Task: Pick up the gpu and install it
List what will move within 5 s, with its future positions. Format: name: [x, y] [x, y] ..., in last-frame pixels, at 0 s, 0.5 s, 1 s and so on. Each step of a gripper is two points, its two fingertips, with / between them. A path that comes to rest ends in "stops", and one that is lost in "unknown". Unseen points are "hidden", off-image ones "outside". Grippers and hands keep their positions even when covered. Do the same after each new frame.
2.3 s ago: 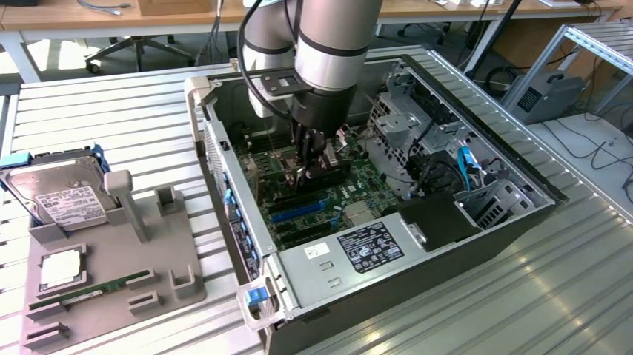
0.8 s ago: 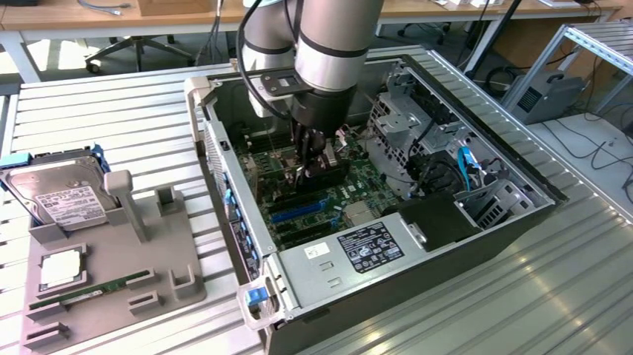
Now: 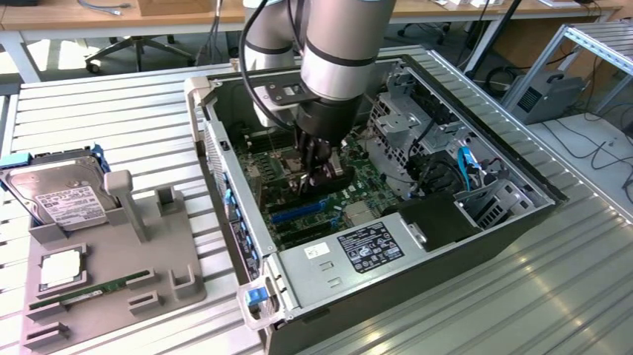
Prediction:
graphics card: [306, 186] [303, 188] [300, 190] [299, 192] stops
gripper: [305, 176]/[309, 185] [306, 182]/[310, 191] [299, 183]/[303, 192] [299, 184]/[303, 193] [298, 185]/[303, 193] stops

